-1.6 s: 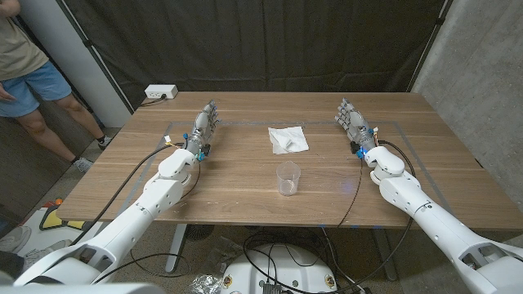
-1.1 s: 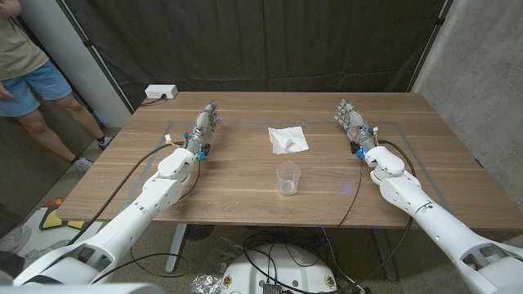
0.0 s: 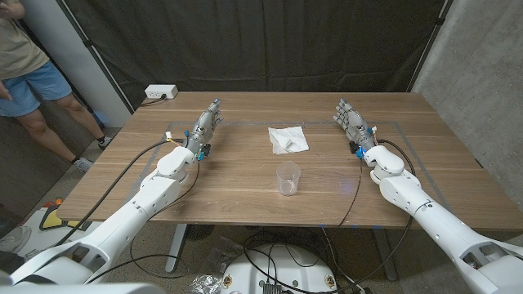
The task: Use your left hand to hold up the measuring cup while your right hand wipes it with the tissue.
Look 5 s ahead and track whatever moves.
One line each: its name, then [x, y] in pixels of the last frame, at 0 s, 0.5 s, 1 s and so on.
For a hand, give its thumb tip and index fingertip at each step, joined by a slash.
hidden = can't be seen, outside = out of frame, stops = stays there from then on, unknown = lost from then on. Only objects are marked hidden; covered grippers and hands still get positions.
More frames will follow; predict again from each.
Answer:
left hand: [217, 106]/[219, 99] [219, 106]/[220, 98] [221, 105]/[221, 98] [234, 105]/[229, 97] [242, 110]/[235, 99] [247, 118]/[240, 101] [253, 127]/[247, 105] [261, 135]/[258, 112] [268, 142]/[267, 117] [273, 152]/[276, 126] [278, 164]/[284, 136]
right hand: [345, 106]/[341, 99] [344, 107]/[340, 99] [343, 107]/[340, 100] [339, 107]/[336, 99] [335, 107]/[332, 99] [330, 106]/[327, 99] [328, 109]/[325, 101] [328, 109]/[325, 102] [328, 109]/[325, 102] [326, 111]/[322, 103] [325, 112]/[320, 105]

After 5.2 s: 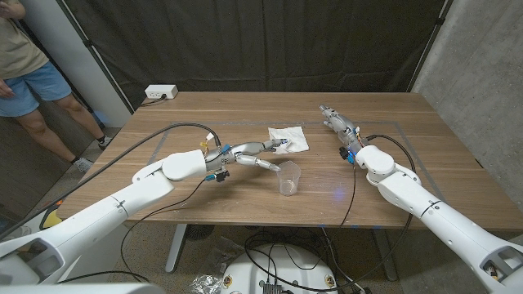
clear plastic measuring cup: [288, 178] [288, 178] [288, 178] [288, 178] [289, 176] [290, 177] [287, 164] [278, 151] [269, 144] [260, 137] [254, 133]
left hand: [280, 170]/[288, 140] [284, 179]/[291, 146] [288, 184]/[293, 148] [293, 184]/[298, 149] [297, 184]/[307, 156] [297, 184]/[305, 164] [294, 169]/[298, 150] [283, 152]/[288, 134] [276, 146]/[279, 127] [269, 140]/[270, 119] [264, 134]/[263, 114]
right hand: [324, 113]/[320, 105] [325, 113]/[321, 105] [327, 113]/[323, 105] [328, 113]/[324, 105] [328, 113]/[324, 106] [328, 114]/[324, 106] [322, 115]/[315, 107] [311, 117]/[306, 110] [298, 117]/[299, 109] [286, 118]/[292, 107] [279, 125]/[286, 111]

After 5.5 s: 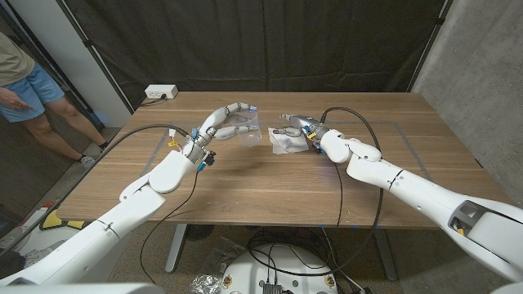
clear plastic measuring cup: [248, 128] [245, 127] [243, 126] [243, 125] [244, 124] [244, 122] [245, 122] [245, 121] [246, 120] [246, 119] [249, 117]
left hand: [258, 128]/[257, 109] [256, 128]/[253, 108] [254, 127]/[251, 108] [254, 126]/[250, 107] [254, 124]/[251, 105] [254, 123]/[251, 103] [255, 122]/[253, 103] [254, 121]/[253, 102] [254, 120]/[253, 102] [255, 119]/[253, 101] [258, 117]/[257, 100]
right hand: [273, 131]/[280, 116] [275, 138]/[282, 122] [277, 144]/[284, 128] [279, 146]/[284, 133] [280, 145]/[284, 134] [281, 144]/[284, 135] [275, 142]/[284, 132] [284, 147]/[284, 135] [287, 146]/[286, 136] [289, 144]/[287, 137] [292, 133]/[292, 127]

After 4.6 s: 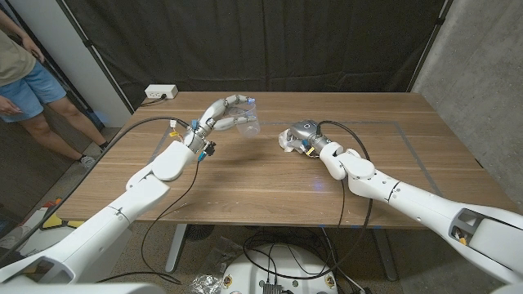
clear plastic measuring cup: [247, 118] [250, 117] [253, 115] [253, 114] [254, 112] [258, 111] [262, 110] [268, 109] [273, 109] [279, 108] [282, 105]
white tissue: [291, 140] [295, 131] [299, 123] [300, 117] [300, 112] [301, 107] [302, 104] [301, 105] [300, 106] stops
left hand: [256, 118]/[254, 100] [259, 117]/[257, 100] [261, 115]/[260, 99] [261, 113]/[259, 97] [262, 111]/[260, 96] [266, 110]/[264, 94] [270, 108]/[269, 93] [276, 107]/[274, 92] [281, 107]/[280, 91] [286, 106]/[286, 91] [289, 104]/[289, 89]
right hand: [289, 144]/[288, 136] [293, 131]/[293, 124] [298, 122]/[297, 114] [301, 117]/[300, 110] [301, 111]/[300, 106] [300, 107]/[299, 103] [301, 102]/[302, 99] [299, 102]/[301, 98] [298, 102]/[300, 99] [297, 103]/[298, 99] [299, 107]/[300, 103]

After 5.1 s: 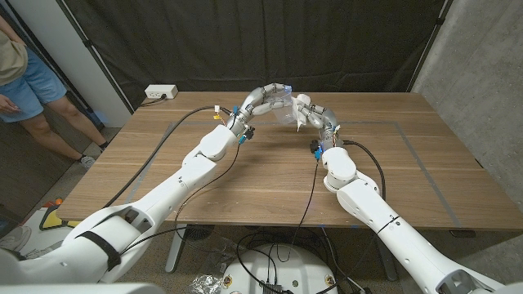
clear plastic measuring cup: [283, 105] [285, 100] [284, 103] [284, 108] [284, 111] [285, 109] [283, 104] [284, 100] [276, 105] [266, 110] [257, 114]
white tissue: [302, 110] [304, 122] [304, 120] [303, 112] [303, 104] [303, 105] [303, 113] [306, 117] [311, 111] stops
left hand: [290, 103]/[290, 88] [291, 99]/[291, 83] [290, 101]/[289, 86] [289, 105]/[289, 91] [288, 108]/[291, 94] [290, 107]/[291, 93] [291, 102]/[289, 87] [291, 98]/[289, 83] [283, 104]/[283, 88] [275, 109]/[274, 94] [266, 114]/[265, 99]
right hand: [299, 108]/[300, 104] [305, 121]/[306, 117] [304, 119]/[306, 115] [304, 112]/[306, 107] [303, 104]/[306, 99] [303, 104]/[306, 99] [305, 113]/[307, 108] [307, 116]/[310, 112] [312, 110]/[312, 106] [312, 109]/[314, 104] [312, 113]/[313, 106]

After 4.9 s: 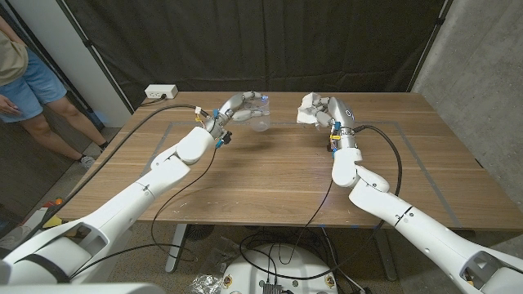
clear plastic measuring cup: [258, 114] [250, 118] [245, 122] [244, 126] [243, 129] [243, 131] stops
white tissue: [309, 110] [309, 117] [311, 125] [311, 130] [310, 133] stops
left hand: [268, 114]/[266, 98] [257, 118]/[258, 103] [253, 123]/[254, 108] [252, 127]/[252, 112] [251, 130]/[251, 115] [250, 132]/[249, 117] [250, 132]/[247, 116] [255, 129]/[247, 109] [256, 123]/[244, 101] [250, 111]/[238, 89] [247, 104]/[234, 82]
right hand: [313, 112]/[314, 105] [311, 118]/[312, 110] [309, 123]/[311, 117] [308, 128]/[311, 120] [306, 133]/[310, 122] [303, 136]/[310, 120] [301, 132]/[312, 114] [300, 129]/[311, 110] [300, 123]/[311, 104] [302, 111]/[313, 95] [303, 105]/[315, 90]

